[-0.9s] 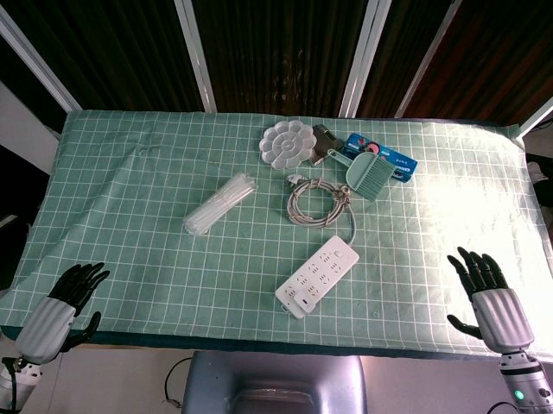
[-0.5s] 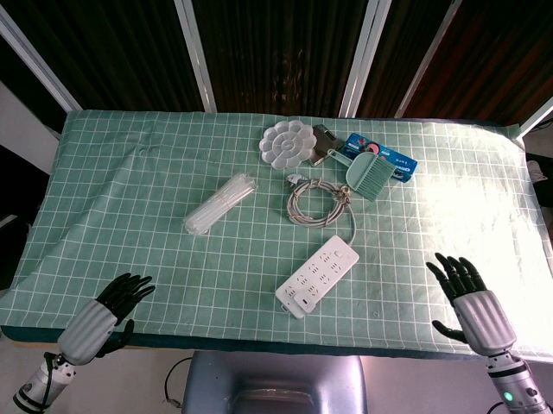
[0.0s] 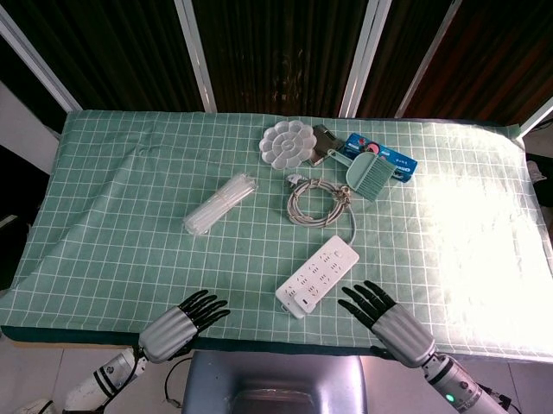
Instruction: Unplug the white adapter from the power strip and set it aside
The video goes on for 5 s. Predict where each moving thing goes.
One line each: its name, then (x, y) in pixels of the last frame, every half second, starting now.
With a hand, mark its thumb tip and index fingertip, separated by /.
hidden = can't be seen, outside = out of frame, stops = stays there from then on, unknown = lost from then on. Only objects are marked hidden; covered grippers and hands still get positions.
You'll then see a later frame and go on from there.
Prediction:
left robot hand: (195, 339)/(230, 311) (237, 330)/(270, 308) (250, 322)/(282, 300) (264, 320)/(294, 301) (269, 316)/(298, 298) stops
right robot hand: (371, 348)/(338, 301) (346, 346)/(310, 302) (341, 344)/(304, 299) (338, 341)/(303, 295) (340, 340)/(303, 293) (336, 344)/(299, 298) (331, 346)/(293, 301) (323, 338)/(286, 301) (320, 323)/(286, 291) (325, 317)/(290, 284) (323, 315)/(294, 286)

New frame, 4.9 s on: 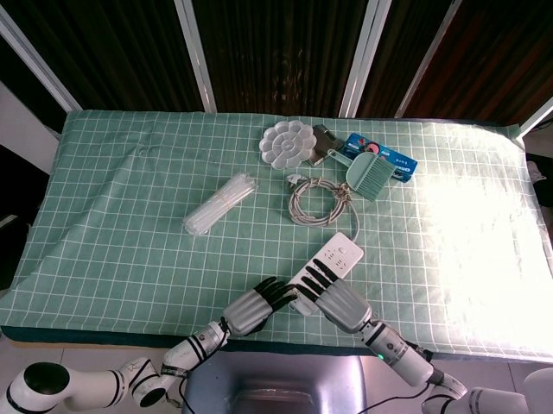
white adapter: (311, 298) (311, 299) (311, 299) (311, 299) (310, 302) (311, 303) (312, 304) (331, 304) hidden (368, 278) (368, 278)
left robot hand: (268, 317)/(297, 297) (268, 319)/(297, 298) (268, 319)/(298, 298) (268, 320)/(298, 298) (268, 321)/(298, 300) (268, 322)/(299, 300) (269, 324)/(299, 302) (264, 319)/(295, 297) (258, 306)/(286, 284) (249, 297)/(276, 274) (196, 285)/(217, 255)
right robot hand: (324, 315)/(295, 285) (320, 316)/(291, 286) (318, 315)/(295, 291) (316, 314)/(296, 293) (315, 315)/(295, 294) (314, 315)/(295, 293) (314, 317)/(297, 294) (334, 317)/(318, 293) (371, 307)/(358, 289) (389, 301)/(372, 281) (432, 302)/(421, 257)

